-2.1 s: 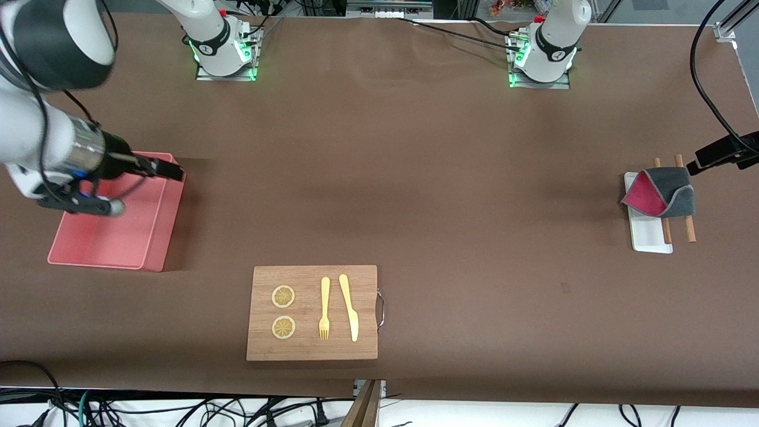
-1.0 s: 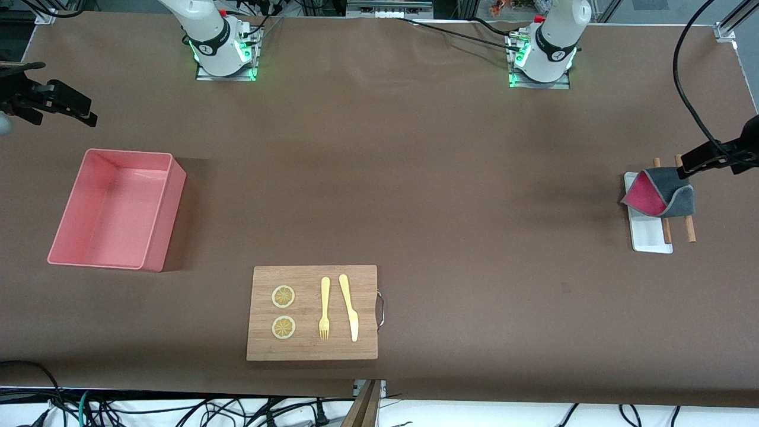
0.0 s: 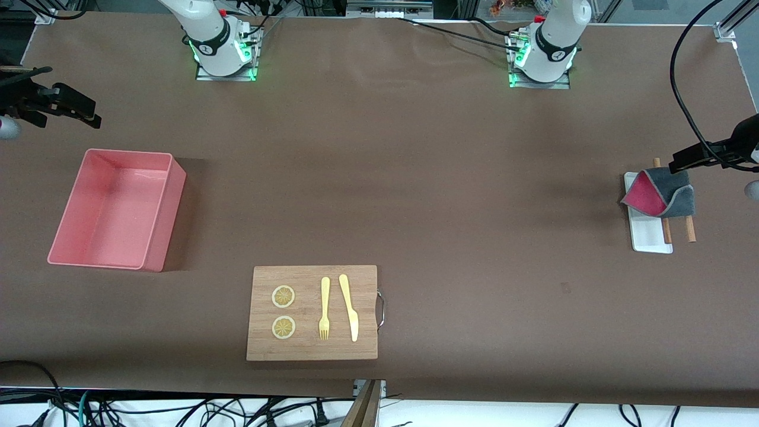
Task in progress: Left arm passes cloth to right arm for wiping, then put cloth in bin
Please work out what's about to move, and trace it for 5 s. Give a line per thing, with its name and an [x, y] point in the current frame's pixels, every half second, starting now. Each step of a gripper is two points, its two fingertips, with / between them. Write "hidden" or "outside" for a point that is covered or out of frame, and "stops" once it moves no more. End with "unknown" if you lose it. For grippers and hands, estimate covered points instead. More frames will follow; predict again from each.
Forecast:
robot's left gripper: [673, 168]/[720, 163] [671, 167]/[718, 162] [670, 167]/[716, 162] [670, 167]/[716, 162] [669, 171]/[715, 168] [704, 197]/[744, 206] [681, 203]/[715, 212] [677, 195]/[709, 203] [676, 191]/[706, 200] [682, 194]/[691, 197] [687, 195]/[688, 195]
robot's right gripper: [47, 123]/[97, 124] [48, 124]/[97, 125] [47, 124]/[96, 125] [46, 124]/[95, 125] [45, 124]/[95, 126] [46, 129]/[96, 130] [49, 133]/[98, 134] [49, 133]/[98, 134] [49, 133]/[99, 134] [58, 141]/[106, 142] [78, 156]/[122, 156]

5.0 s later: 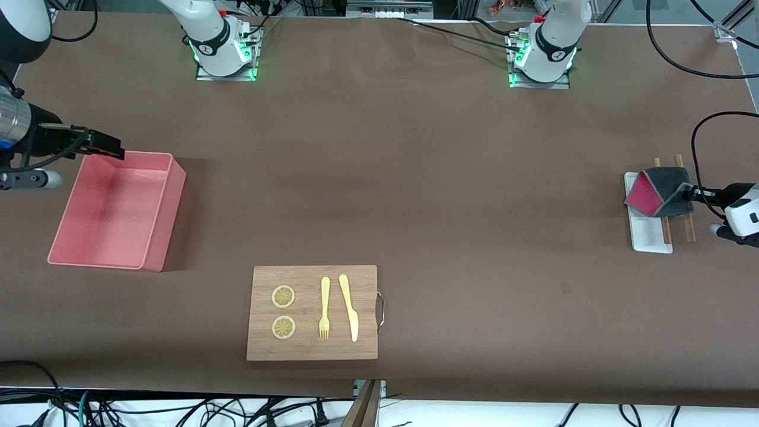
grey and pink cloth: [659, 192] [622, 188] [584, 185] [488, 192] [375, 202] [340, 206] [340, 206] [343, 206] [342, 206] [334, 206] [326, 206]
robot's left gripper: [687, 195]/[688, 195] [692, 193]/[693, 193] [625, 182]/[626, 182] [476, 182]/[477, 182] [368, 197]/[369, 197] [347, 205]/[348, 205] [348, 206]/[348, 205] [349, 207]/[350, 207] [351, 209]/[352, 208] [353, 211]/[354, 210] [355, 220]/[366, 209]
robot's right gripper: [76, 154]/[121, 155] [120, 169]/[161, 171] [179, 188]/[212, 200] [241, 198]/[267, 220] [290, 199]/[311, 225] [299, 188]/[320, 216] [311, 182]/[326, 212] [334, 188]/[338, 197] [336, 193]/[336, 193] stops

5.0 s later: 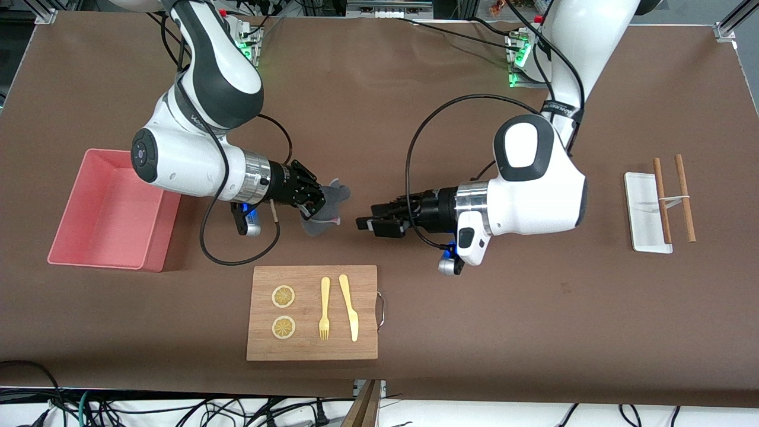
grey and pink cloth: [325, 206] [328, 201] [332, 196] [315, 196] [271, 203] [266, 204] [306, 204] [356, 199] [338, 201] [300, 209] [253, 203]
robot's left gripper: [356, 221]/[369, 210] [435, 221]/[464, 208] [564, 182]/[601, 177] [619, 160]/[666, 157] [622, 163]/[669, 160] [621, 162]/[666, 161] [652, 164]/[697, 163] [667, 165]/[714, 164] [670, 170]/[717, 168] stops
robot's right gripper: [332, 196]/[332, 196] [334, 185]/[334, 186] [329, 175]/[330, 176] [295, 195]/[295, 195] [228, 206]/[228, 207] [245, 208]/[245, 208] [308, 207]/[309, 207] [354, 196]/[355, 196] [321, 210]/[321, 210] [266, 219]/[267, 219] [235, 219]/[235, 220]

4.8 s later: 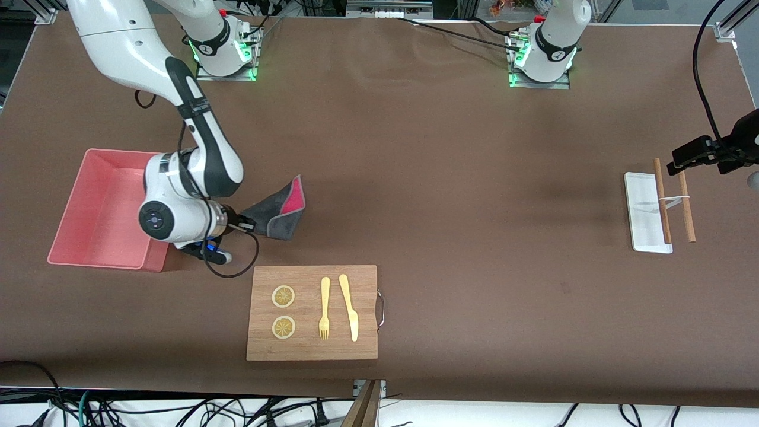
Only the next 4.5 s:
grey and pink cloth: [276, 212] [212, 186] [150, 163] [105, 180] [125, 205] [128, 207] [132, 209] stops
robot's right gripper: [246, 220]/[246, 220] [205, 204]/[206, 204] [115, 163]/[116, 163] [77, 180]/[78, 180] [98, 205]/[101, 205] [70, 209]/[102, 207] [56, 165]/[102, 164] [61, 137]/[112, 134] [54, 117]/[104, 115] [53, 120]/[102, 119]

